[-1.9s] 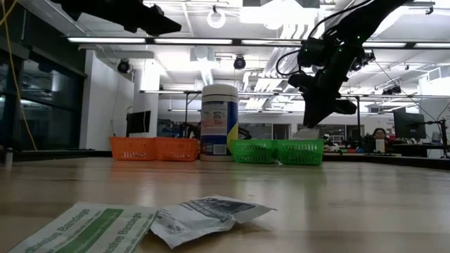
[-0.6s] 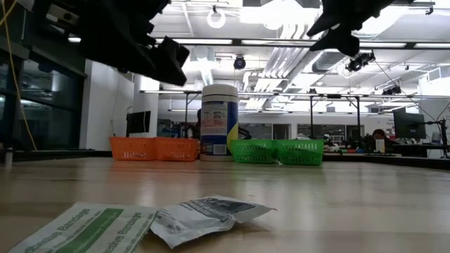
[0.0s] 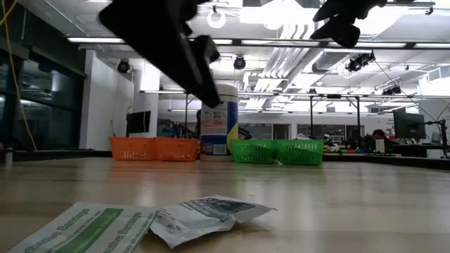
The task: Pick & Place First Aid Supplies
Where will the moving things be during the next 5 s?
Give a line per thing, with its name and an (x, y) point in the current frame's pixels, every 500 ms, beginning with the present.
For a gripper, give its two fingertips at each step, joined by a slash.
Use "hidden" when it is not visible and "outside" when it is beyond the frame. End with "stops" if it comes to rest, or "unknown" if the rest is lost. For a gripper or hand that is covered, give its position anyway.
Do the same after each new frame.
crinkled white sachet with dark print: (205, 219) (205, 219) (208, 216) (211, 214) (216, 202) (221, 190) (219, 182) (206, 181) (236, 120) (266, 59) (295, 6)
robot's left gripper: (218, 82)/(198, 65) (219, 104)/(210, 77) (220, 145)/(218, 133) (207, 209)/(198, 227) (184, 210)/(185, 228) (194, 201)/(197, 208) (197, 205)/(197, 205) (210, 160)/(210, 160) (236, 114)/(236, 114) (276, 38)/(276, 38) outside
robot's right gripper: (312, 22)/(311, 37) (317, 20)/(315, 36) (318, 18)/(316, 35) (319, 19)/(317, 35) (320, 19)/(318, 36) (324, 18)/(321, 35) (329, 14)/(325, 32) (332, 13)/(327, 31) (332, 14)/(327, 32) (324, 29)/(322, 45) outside/(317, 22)

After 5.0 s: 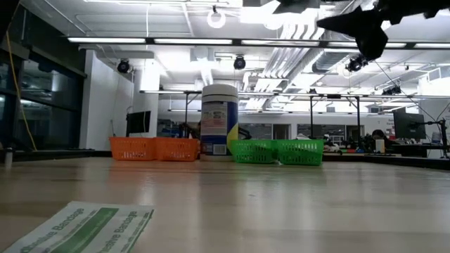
crinkled white sachet with dark print: (295, 6) (296, 6) (295, 7) (294, 12) (291, 24) (283, 49) (271, 82) (262, 111) (261, 126) hidden hidden
robot's left gripper: outside outside outside outside outside (249, 2)/(253, 3) (218, 22)/(221, 20) (180, 30)/(180, 28) (176, 33)/(175, 31) (175, 32)/(172, 29) (165, 37)/(152, 30)
robot's right gripper: outside/(317, 22) outside/(304, 22) (297, 5)/(295, 24) (293, 14)/(293, 15) (291, 32)/(291, 32) (289, 49)/(289, 49) (270, 84)/(270, 84) (264, 124)/(264, 124) (260, 131)/(263, 134) (264, 111)/(272, 116) (285, 71)/(291, 79)

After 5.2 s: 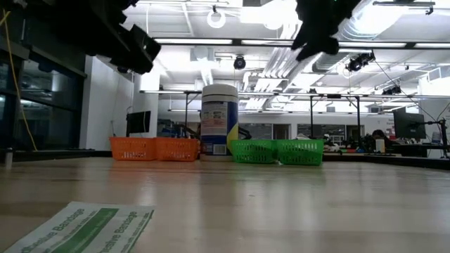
green and white adhesive bandage packet: (85, 232) (85, 232) (85, 232) (85, 232) (85, 232) (85, 232) (85, 232) (85, 232) (87, 232) (84, 232) (193, 133)
robot's left gripper: (153, 48)/(133, 35) (141, 52)/(103, 7) (111, 120)/(38, 20) (128, 190)/(75, 101) (116, 204)/(43, 114) (99, 198)/outside (69, 203)/outside (100, 197)/(51, 146) (113, 191)/(92, 168) (85, 188)/(85, 188) (182, 56)/(181, 56)
robot's right gripper: (291, 53)/(296, 62) (302, 32)/(303, 44) (307, 21)/(307, 35) (314, 16)/(312, 30) (319, 11)/(316, 27) (321, 9)/(318, 25) (325, 3)/(321, 21) stops

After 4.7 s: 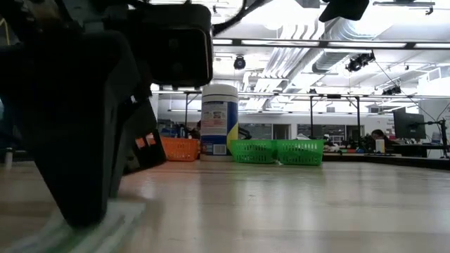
green and white adhesive bandage packet: (82, 231) (268, 67) hidden hidden hidden hidden hidden hidden hidden hidden (296, 125)
robot's left gripper: (84, 180)/(84, 179) (241, 12)/(241, 12) outside outside outside outside outside outside outside outside (188, 2)/outside
robot's right gripper: (325, 2)/(322, 20) (323, 6)/(320, 22) outside outside outside outside outside outside (311, 30)/(311, 30) (315, 92)/(315, 92) (308, 129)/(308, 129)

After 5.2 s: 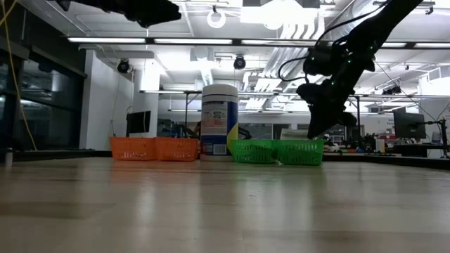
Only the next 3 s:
robot's left gripper: (181, 3)/outside outside outside (140, 3)/outside (134, 37)/(129, 28) (129, 39)/(124, 31) (123, 29)/(115, 20)
robot's right gripper: (309, 138)/(309, 138) (309, 136)/(311, 137) (309, 107)/(316, 113) (302, 37)/(305, 48) (315, 39)/(315, 52) (328, 40)/(325, 53) (333, 59)/(330, 70)

